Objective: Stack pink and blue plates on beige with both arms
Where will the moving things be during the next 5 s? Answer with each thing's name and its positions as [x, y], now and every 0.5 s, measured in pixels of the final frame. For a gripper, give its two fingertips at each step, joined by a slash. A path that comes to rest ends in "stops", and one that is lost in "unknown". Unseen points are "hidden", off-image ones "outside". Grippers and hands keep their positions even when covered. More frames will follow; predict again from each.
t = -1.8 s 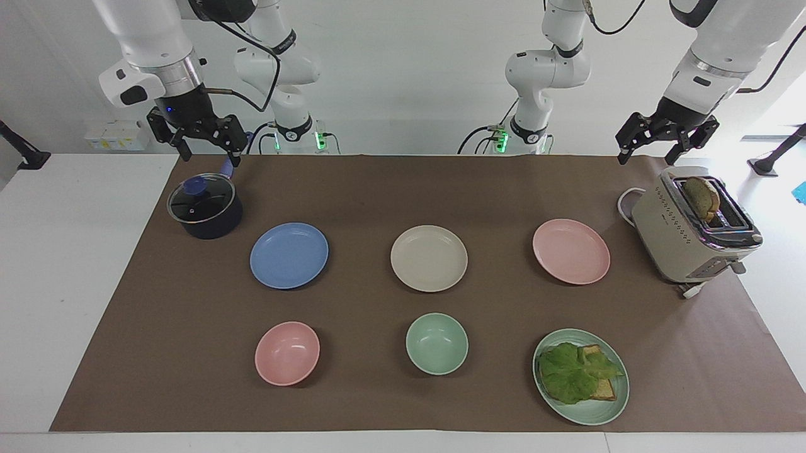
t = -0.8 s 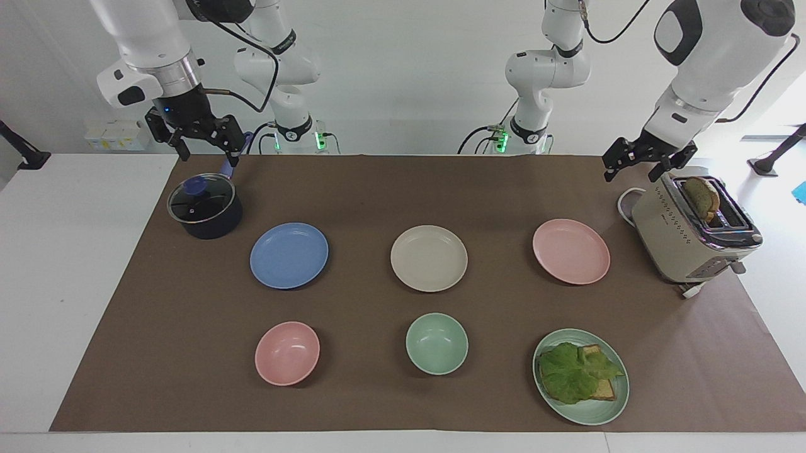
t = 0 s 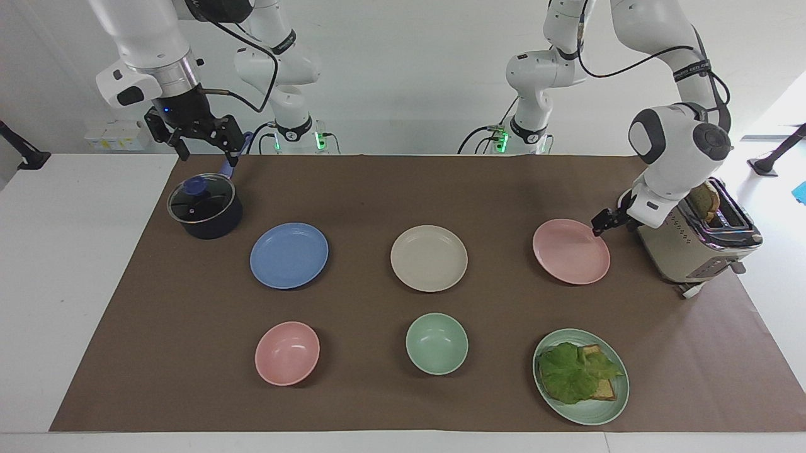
pink plate: [570, 252] [569, 252] [568, 251] [561, 247] [504, 244] [453, 243] [436, 250] [431, 254] stops
robot's left gripper: [597, 235]/[628, 230] [583, 251]/[610, 242] [594, 245]/[599, 244] [598, 233]/[600, 233] [539, 235]/[540, 234] [486, 237]/[488, 237] [472, 241]/[474, 241] [454, 239]/[479, 242] [510, 240]/[544, 240] [596, 213]/[638, 215] [616, 196]/[660, 197]
robot's right gripper: [187, 157]/[233, 163] [187, 157]/[233, 163] [187, 157]/[233, 163] [187, 158]/[233, 163] [187, 158]/[233, 163] [184, 157]/[228, 164] [184, 157]/[228, 164] [182, 157]/[226, 163] [182, 157]/[226, 164] [193, 183]/[236, 187] [221, 229]/[260, 230]

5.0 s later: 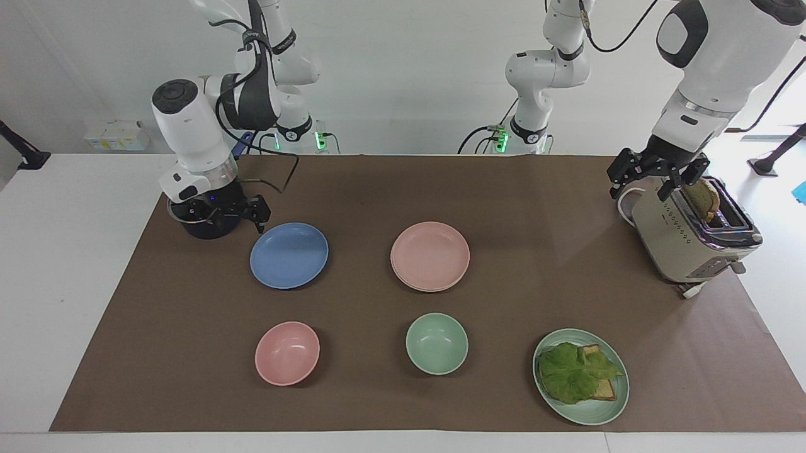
blue plate: [288, 255] [288, 255] [290, 255] [295, 261] [322, 255] [368, 242] [418, 240] [432, 244] [432, 246] [431, 249] [429, 253]
robot's right gripper: [221, 228]/[259, 230] [233, 256]/[268, 255] [243, 264]/[269, 260] [261, 264]/[262, 264] [266, 258]/[268, 258] [331, 241]/[332, 241] [380, 240]/[382, 240] [393, 244]/[394, 244] [395, 245]/[396, 245] [390, 246]/[400, 245] [348, 245]/[382, 243]

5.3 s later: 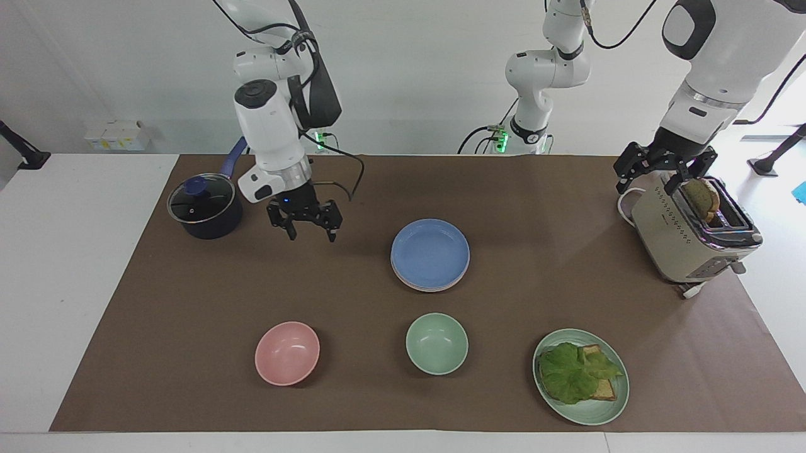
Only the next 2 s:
robot's right gripper: [293, 237]/[330, 239] [216, 202]/[254, 208] [190, 159]/[234, 166] [193, 160]/[238, 164] [192, 161]/[239, 163]

